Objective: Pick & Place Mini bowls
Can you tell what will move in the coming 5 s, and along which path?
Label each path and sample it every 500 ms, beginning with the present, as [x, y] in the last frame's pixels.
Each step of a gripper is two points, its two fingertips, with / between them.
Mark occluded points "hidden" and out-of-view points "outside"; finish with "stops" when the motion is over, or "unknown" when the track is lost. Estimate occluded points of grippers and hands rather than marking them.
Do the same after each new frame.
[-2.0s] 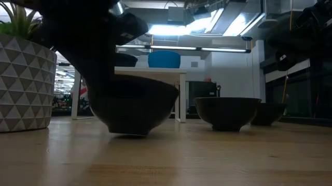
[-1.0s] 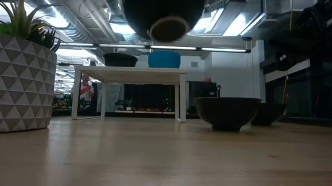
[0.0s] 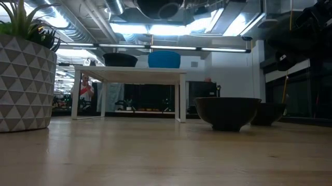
black mini bowl: [158, 3] [160, 18] [156, 22] [148, 28] [136, 32] [121, 32] [119, 34] [120, 41] [120, 48] [120, 53] [120, 55]
robot's left gripper: outside [160, 10]/[160, 10] [159, 15]/[159, 15] [151, 22]/[151, 22] [143, 29]/[143, 29] [126, 26]/[126, 26] [123, 29]/[123, 29] [124, 37]/[124, 37] [126, 44]/[126, 44] [125, 49]/[125, 49] [125, 49]/[126, 49]

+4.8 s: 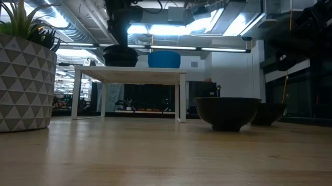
black mini bowl: [228, 113] [228, 113] [228, 113] [228, 113] [228, 113] [228, 113] [228, 113] [228, 113] [227, 106] [225, 73] [224, 39]
robot's left gripper: [125, 49]/[125, 49] [125, 48]/[126, 47] [130, 15]/[131, 13] outside outside outside outside outside outside outside outside
robot's right gripper: [268, 42]/[266, 45] [268, 42]/[266, 45] [268, 42]/[266, 45] [269, 32]/[266, 36] [263, 24]/[261, 28] [250, 4]/[248, 10] [223, 27]/[221, 34] [251, 57]/[237, 71] [259, 103]/[242, 104] [252, 109]/[250, 109] [234, 14]/[233, 15]

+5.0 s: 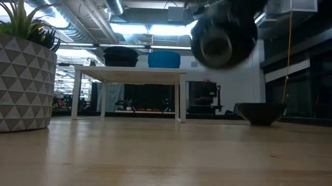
black mini bowl: [224, 39] hidden hidden hidden hidden hidden hidden hidden hidden [130, 10] [128, 19]
robot's left gripper: outside outside outside outside outside outside outside outside outside outside [120, 5]/[120, 5]
robot's right gripper: [234, 14]/[233, 15] outside outside outside outside outside outside outside outside outside/[199, 4] [217, 25]/[216, 48]

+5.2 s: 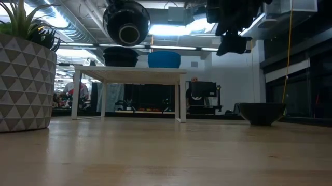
black mini bowl: [127, 23] [128, 18] [130, 7] [123, 22] [124, 36] [121, 43] [118, 50] stops
robot's left gripper: [121, 8]/[121, 8] outside outside [124, 14]/[124, 14] [127, 29]/[127, 29] [123, 35]/[123, 35] [119, 42]/[119, 42] [122, 42]/[122, 42] [130, 20]/[131, 18] outside outside
robot's right gripper: [215, 36]/[216, 55] [218, 50]/[221, 63] [217, 50]/[220, 63] [214, 49]/[217, 62] [214, 48]/[217, 61] [213, 48]/[217, 61] [213, 48]/[217, 61] [212, 50]/[217, 62] [213, 51]/[217, 62] [235, 65]/[238, 69] [252, 91]/[260, 91]

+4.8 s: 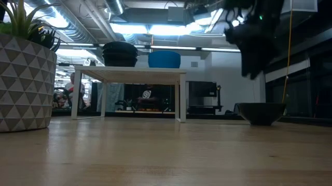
black mini bowl: [261, 114] [261, 114] [264, 113] [267, 109] [252, 101] [251, 103] [249, 93] [227, 40] [219, 22] [215, 18] [211, 14]
robot's right gripper: [241, 77]/[249, 80] [257, 103]/[264, 103] [262, 108]/[265, 108] [261, 107]/[262, 107] [250, 74]/[250, 74] [254, 85]/[254, 85] [254, 87]/[254, 87] [240, 3]/[240, 3] outside outside outside

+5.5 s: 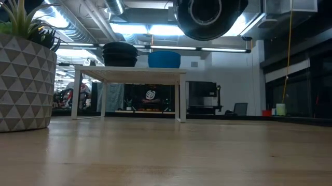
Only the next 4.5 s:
black mini bowl: [207, 9] [197, 16] [170, 28] [155, 10] [137, 1] hidden hidden [123, 0] [130, 9] [131, 24]
robot's left gripper: outside outside [153, 10]/[153, 10] outside outside outside outside outside [132, 1]/[132, 1] [134, 18]/[134, 18]
robot's right gripper: outside outside outside/[210, 0] outside/[213, 6] outside/[212, 8] outside/[210, 12] outside/[207, 15] [196, 14]/[196, 31] [207, 42]/[207, 55] [227, 61]/[226, 71]

